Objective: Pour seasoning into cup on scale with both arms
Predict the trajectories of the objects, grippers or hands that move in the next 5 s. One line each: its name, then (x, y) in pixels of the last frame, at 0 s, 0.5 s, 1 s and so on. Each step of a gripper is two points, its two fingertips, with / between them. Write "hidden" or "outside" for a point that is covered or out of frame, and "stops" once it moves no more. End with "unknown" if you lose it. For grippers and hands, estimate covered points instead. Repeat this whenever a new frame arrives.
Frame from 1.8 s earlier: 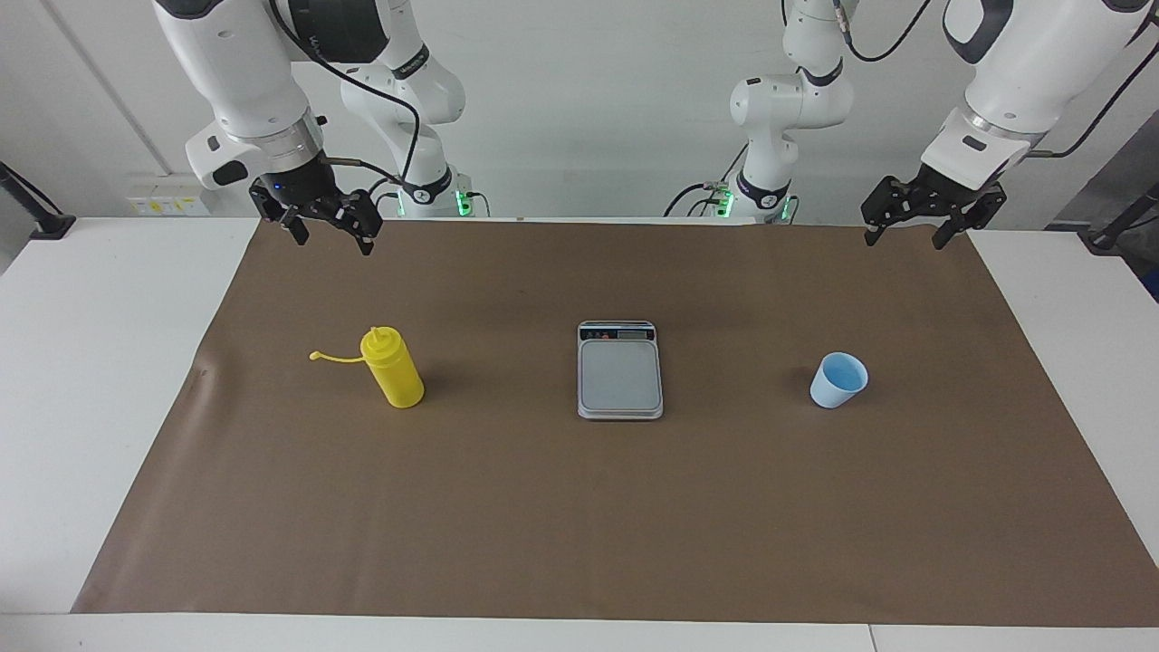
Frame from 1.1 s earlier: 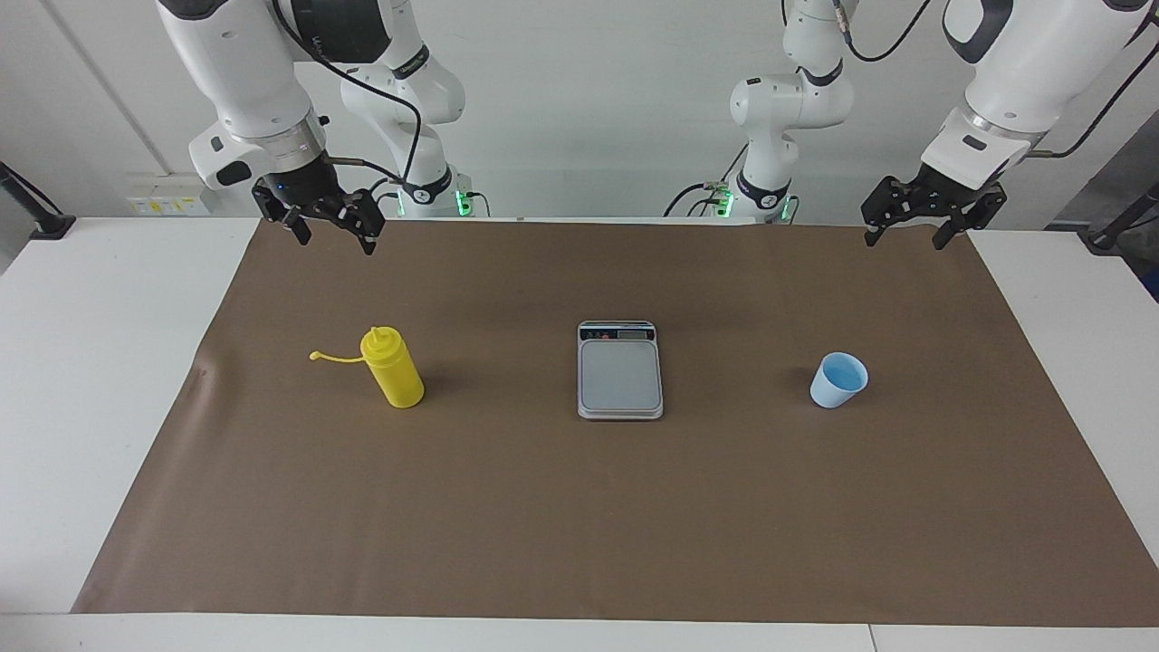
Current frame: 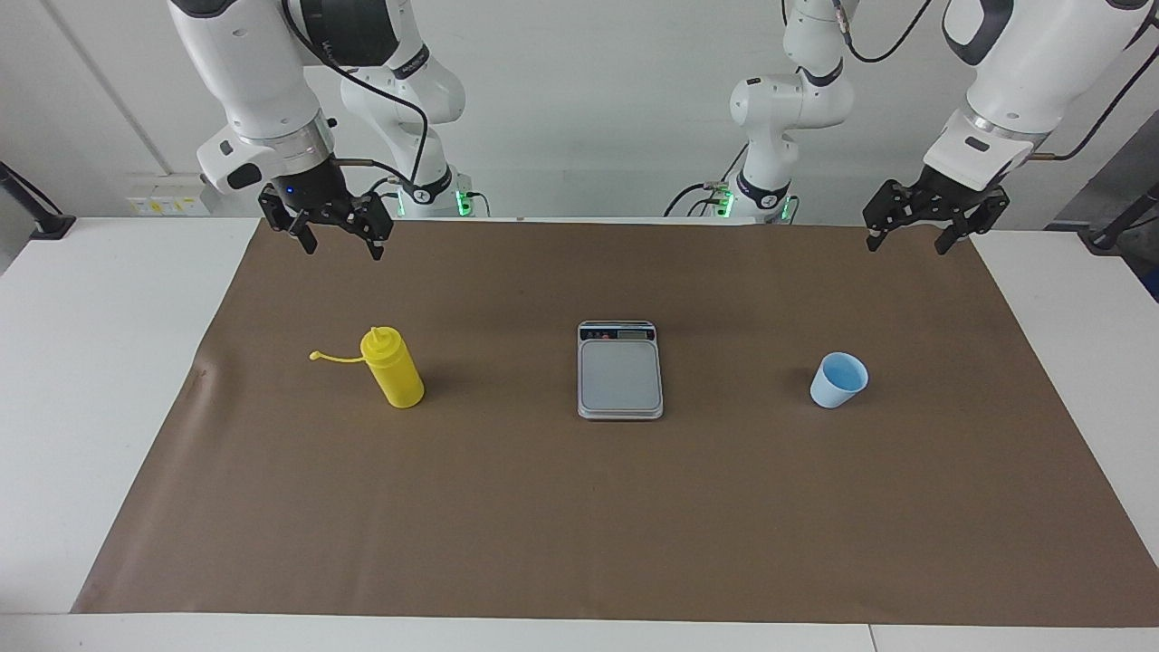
light blue cup: (838, 380) (838, 380) (838, 380) (838, 380) (838, 380) (838, 380) (837, 382) (850, 374) (801, 368) (726, 363) (648, 360)
robot's left gripper: (876, 260)/(940, 262) (876, 317)/(934, 316) (853, 351)/(905, 348) (854, 360)/(903, 356) (842, 381)/(889, 375) (838, 386)/(883, 380) (849, 385)/(863, 383) (873, 376)/(874, 376) (812, 367)/(814, 367) (717, 365)/(719, 365) (659, 355)/(661, 355)

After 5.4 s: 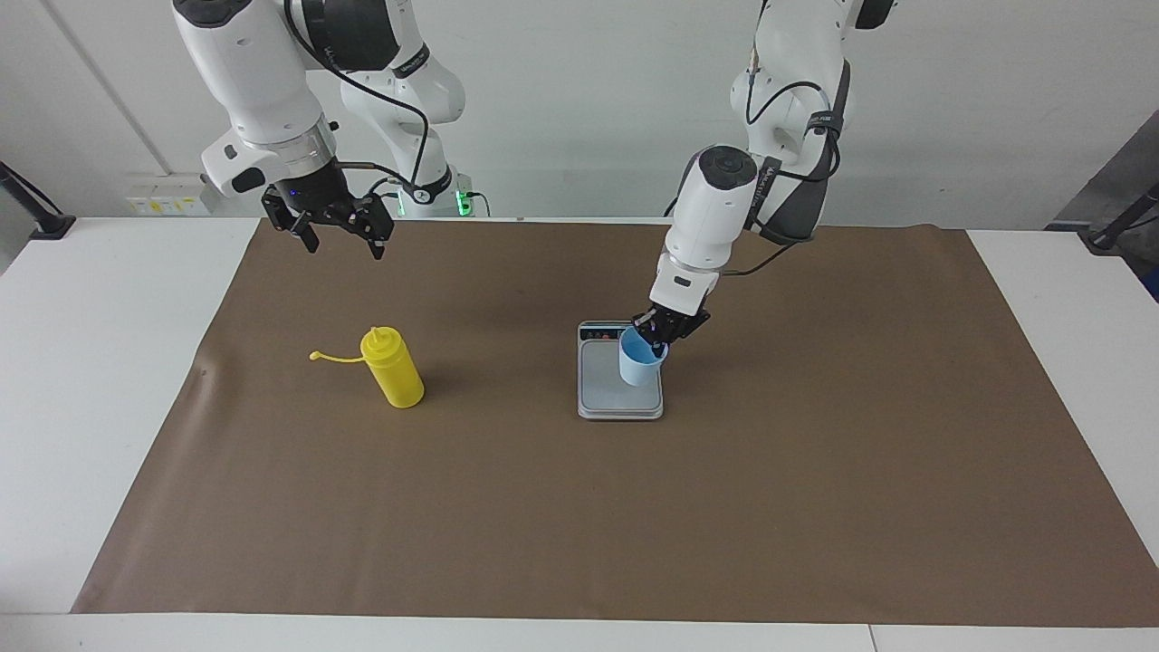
yellow squeeze bottle: (393, 368) (393, 368) (393, 368) (393, 368) (393, 368) (393, 368) (393, 368) (405, 368) (416, 366) (417, 366) (401, 371)
robot's left gripper: (649, 353)/(651, 352) (643, 357)/(646, 357) (640, 360)/(678, 351) (734, 340)/(785, 331) (791, 320)/(845, 319) (836, 286)/(895, 289) (858, 259)/(919, 260) (861, 250)/(923, 251) (865, 238)/(927, 239) stops
robot's right gripper: (316, 247)/(376, 254) (316, 246)/(377, 252) (316, 245)/(378, 252) (320, 259)/(383, 254) (299, 309)/(351, 280) (323, 350)/(359, 310) (355, 371)/(385, 329) (385, 383)/(412, 341) (397, 388)/(425, 344) (391, 390)/(420, 346) (382, 393)/(413, 351)

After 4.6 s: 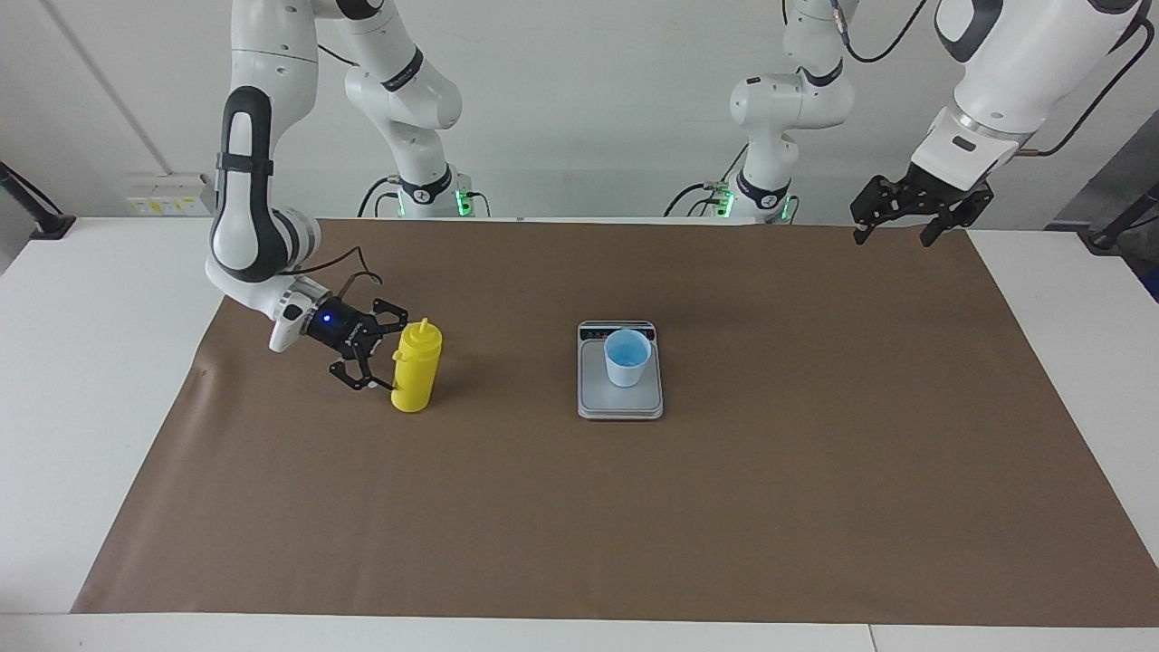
yellow squeeze bottle: (417, 366) (397, 373) (399, 379) (404, 377) (418, 376) (444, 376) (474, 380) (481, 383) (484, 383) (491, 378) (501, 370)
robot's right gripper: (388, 390)/(417, 347) (380, 396)/(411, 353) (382, 408)/(415, 365) (403, 407)/(432, 368) (422, 407)/(439, 385) (443, 403)/(463, 383) (487, 403)/(508, 387) (485, 409)/(499, 393) (495, 407)/(506, 390) (489, 408)/(497, 390) (507, 394)/(512, 377)

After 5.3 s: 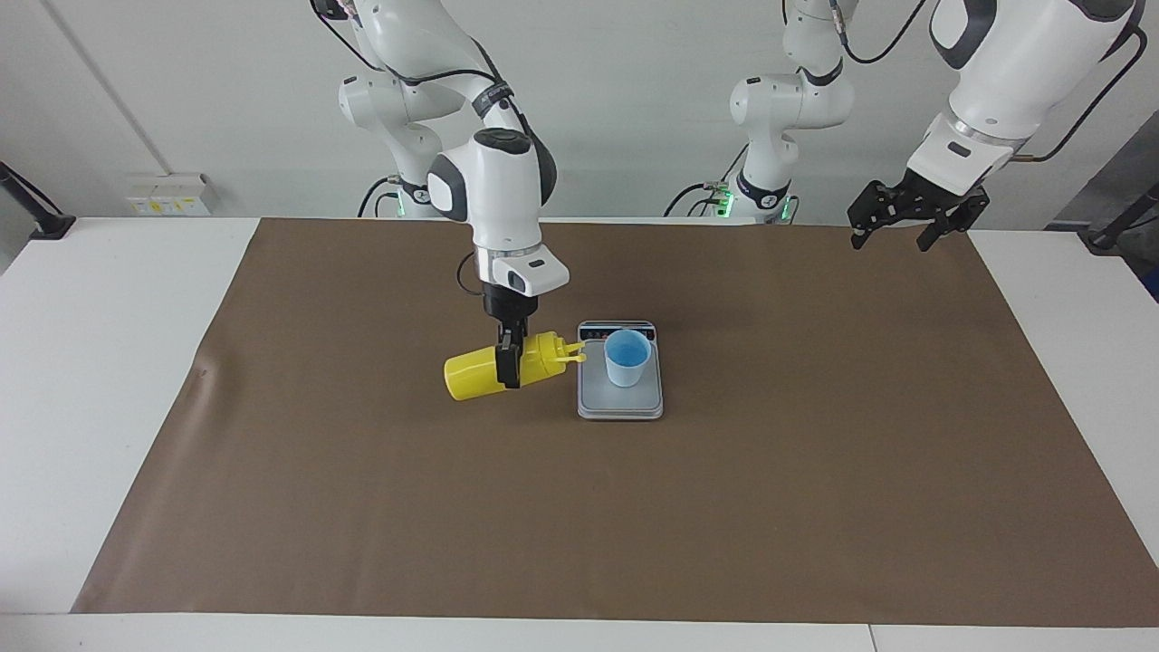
yellow squeeze bottle: (507, 366) (531, 359) (547, 357) (561, 352) (559, 353) (548, 358) (531, 341) (524, 332) (487, 338) (437, 347) (401, 344)
robot's right gripper: (520, 389)/(521, 374) (536, 382)/(530, 368) (555, 379)/(545, 368) (569, 376)/(558, 365) (563, 378)/(553, 367) (552, 382)/(545, 371) (534, 367)/(534, 353) (532, 357)/(537, 340) (504, 365)/(511, 342) (451, 373)/(463, 350) (413, 368)/(426, 345)

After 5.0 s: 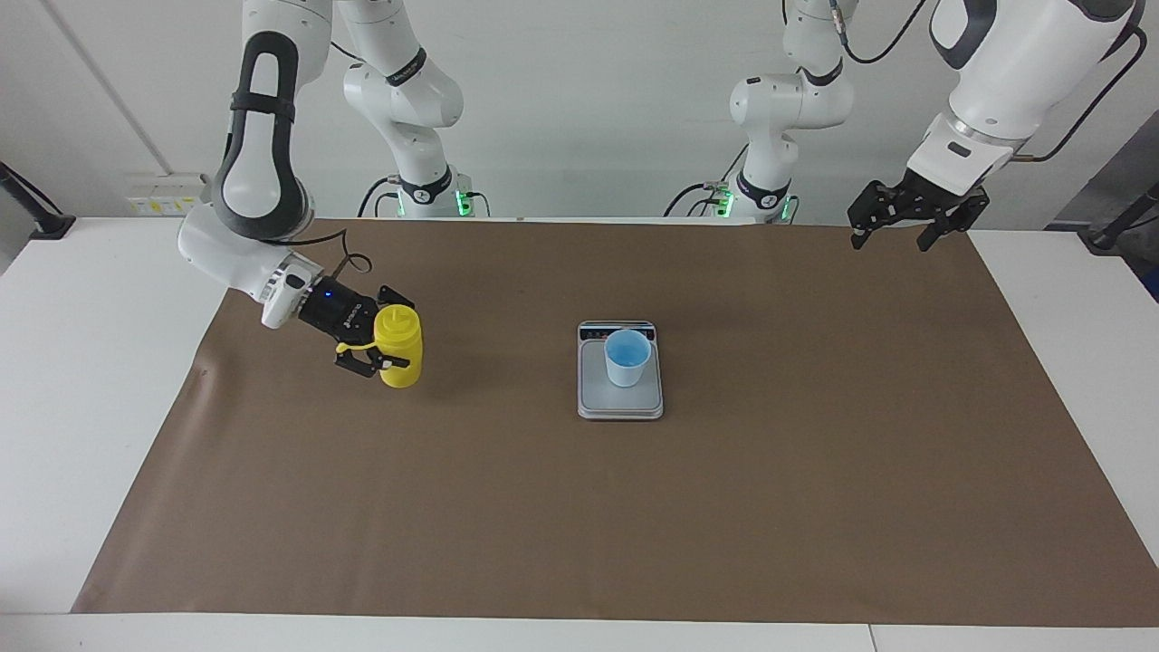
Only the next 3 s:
robot's right gripper: (414, 368)/(427, 345) (416, 383)/(428, 361) (396, 392)/(421, 348) (374, 380)/(394, 338) (320, 354)/(350, 309) (327, 321)/(371, 285) (336, 287)/(394, 268)

